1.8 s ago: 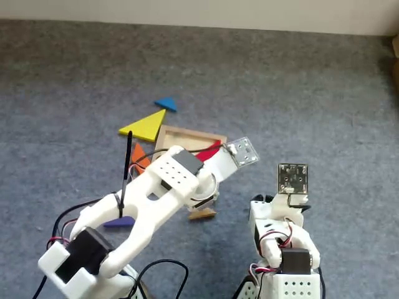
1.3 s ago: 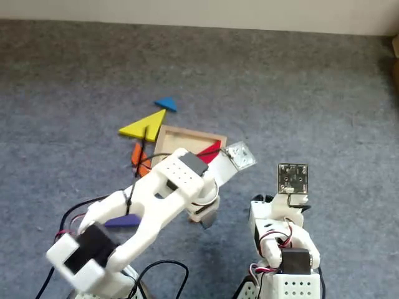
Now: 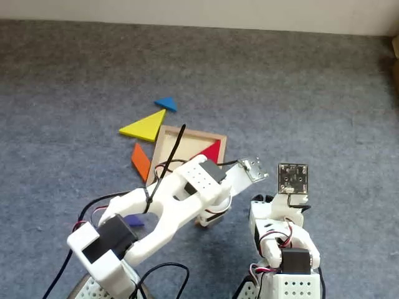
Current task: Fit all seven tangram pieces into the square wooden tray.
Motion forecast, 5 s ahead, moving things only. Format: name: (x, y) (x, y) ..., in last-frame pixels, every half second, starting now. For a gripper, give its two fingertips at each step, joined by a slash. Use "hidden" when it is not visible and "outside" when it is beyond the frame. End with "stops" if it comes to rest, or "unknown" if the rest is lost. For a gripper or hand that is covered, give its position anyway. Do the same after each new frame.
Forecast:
small tan triangle: (203, 221) hidden hidden (198, 191) (198, 187) stops
left gripper: (199, 214)/(205, 225) (192, 191)/(199, 201) (190, 186)/(202, 201) (184, 179)/(193, 192) (186, 173)/(196, 185) (187, 157)/(199, 171) (190, 175)/(200, 190) (193, 172)/(206, 187) (188, 180)/(199, 194) (182, 189)/(192, 202) (181, 186)/(190, 199)

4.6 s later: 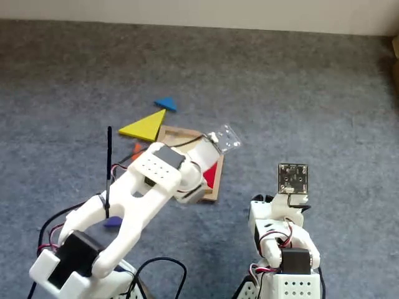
purple triangle: (124, 219) (124, 219) (124, 219) (124, 219) (124, 219) (124, 219) (124, 219) (124, 219) (124, 219) (134, 211) (140, 202)
left gripper: (182, 189)/(191, 202) (181, 186)/(190, 198) (182, 180)/(192, 191) (169, 174)/(184, 183) (130, 173)/(156, 181) (113, 194)/(142, 207) (108, 204)/(136, 223) (110, 206)/(136, 228) (114, 208)/(136, 230) (121, 206)/(135, 228) (124, 197)/(137, 217)

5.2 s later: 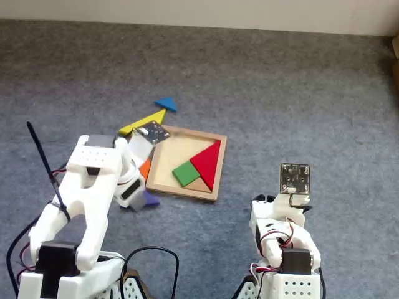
purple triangle: (140, 200) (139, 200) (139, 200) (139, 200) (141, 201) (141, 201) (144, 196) (156, 195) (156, 197) (156, 199) (156, 200)
left gripper: (125, 191)/(138, 212) (137, 188)/(155, 210) (138, 192)/(152, 215) (138, 191)/(152, 212) (138, 192)/(149, 211) (138, 192)/(148, 209) (137, 189)/(147, 201) (142, 186)/(157, 191) (148, 186)/(166, 192) (148, 188)/(162, 194) (148, 191)/(158, 195)

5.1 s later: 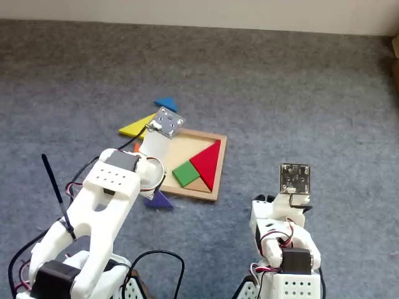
purple triangle: (156, 201) (156, 201) (155, 201) (155, 201) (156, 198) (157, 195) (160, 192) (163, 189) hidden hidden hidden
left gripper: (148, 192)/(157, 195) (148, 193)/(157, 196) (148, 192)/(158, 196) (149, 192)/(160, 195) (152, 190)/(162, 193) (155, 189)/(165, 192) (156, 185)/(166, 187) (156, 179)/(167, 182) (161, 183)/(172, 186) (167, 187)/(178, 190) (171, 189)/(182, 192)

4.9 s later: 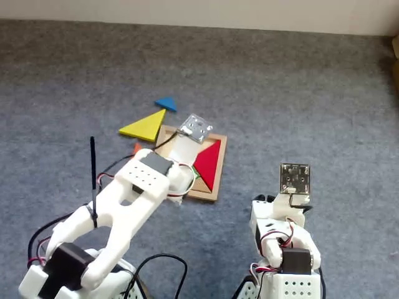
purple triangle: hidden (167, 179) hidden hidden hidden (165, 174) (165, 174) (165, 174) (165, 174) (167, 172) (167, 171)
large yellow triangle: (146, 127) (146, 127) (146, 127) (146, 127) (146, 127) (146, 127) (146, 127) (146, 127) (146, 126) (151, 123) (152, 121)
left gripper: (171, 190)/(182, 194) (169, 184)/(180, 188) (172, 184)/(183, 187) (174, 186)/(185, 190) (160, 172)/(175, 176) (141, 157)/(162, 159) (129, 136)/(155, 148) (134, 123)/(150, 144) (137, 122)/(152, 145) (141, 120)/(153, 142) (145, 118)/(158, 140)

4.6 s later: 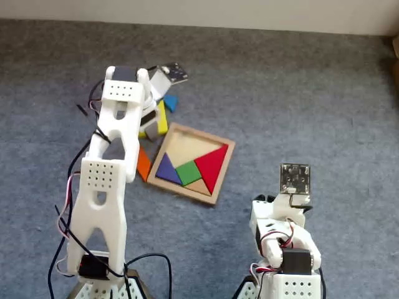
large yellow triangle: (152, 123) (152, 121) (152, 119) (152, 118) (151, 117) (151, 116) (151, 116) (148, 115) (147, 110) (146, 107) (143, 108)
left gripper: (142, 119)/(153, 141) (146, 117)/(159, 140) (150, 116)/(165, 138) (152, 114)/(169, 135) (149, 111)/(167, 131) (150, 111)/(167, 129) (150, 111)/(166, 129) (139, 111)/(162, 129) (135, 109)/(152, 123) (134, 107)/(151, 117) (138, 105)/(165, 110)

